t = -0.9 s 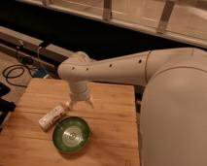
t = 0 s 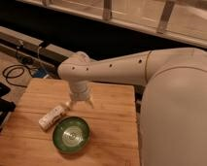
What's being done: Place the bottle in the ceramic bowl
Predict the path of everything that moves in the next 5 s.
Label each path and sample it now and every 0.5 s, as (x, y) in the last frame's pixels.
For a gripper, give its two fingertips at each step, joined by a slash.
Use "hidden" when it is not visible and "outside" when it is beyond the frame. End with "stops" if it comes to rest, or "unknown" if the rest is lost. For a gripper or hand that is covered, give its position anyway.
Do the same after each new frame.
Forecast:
small white labeled bottle: (54, 117) (54, 117) (54, 117) (54, 117) (54, 117) (54, 117) (54, 117) (54, 117) (54, 117) (48, 116) (52, 117)
robot's right gripper: (73, 109)/(93, 107) (73, 108)/(93, 106) (73, 108)/(93, 106) (70, 101)/(90, 101) (55, 95)/(75, 95) (56, 95)/(75, 95) (49, 105)/(68, 104) (42, 113)/(62, 111) (43, 113)/(62, 111) (45, 113)/(63, 112) (46, 114)/(63, 114)

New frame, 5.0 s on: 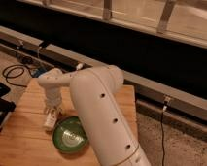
small white labeled bottle: (52, 117) (51, 116) (50, 114) (56, 106) (68, 110) (67, 124) (66, 128) (66, 128) (67, 128) (67, 128) (69, 130)
robot's right gripper: (46, 114)/(63, 114) (48, 113)/(57, 113) (51, 112)/(53, 112) (56, 103)/(57, 103) (71, 103)/(73, 103) (71, 117)/(73, 117) (69, 121)/(72, 120) (69, 121)/(72, 120) (69, 121)/(72, 120) (62, 121)/(79, 120) (58, 121)/(83, 119)

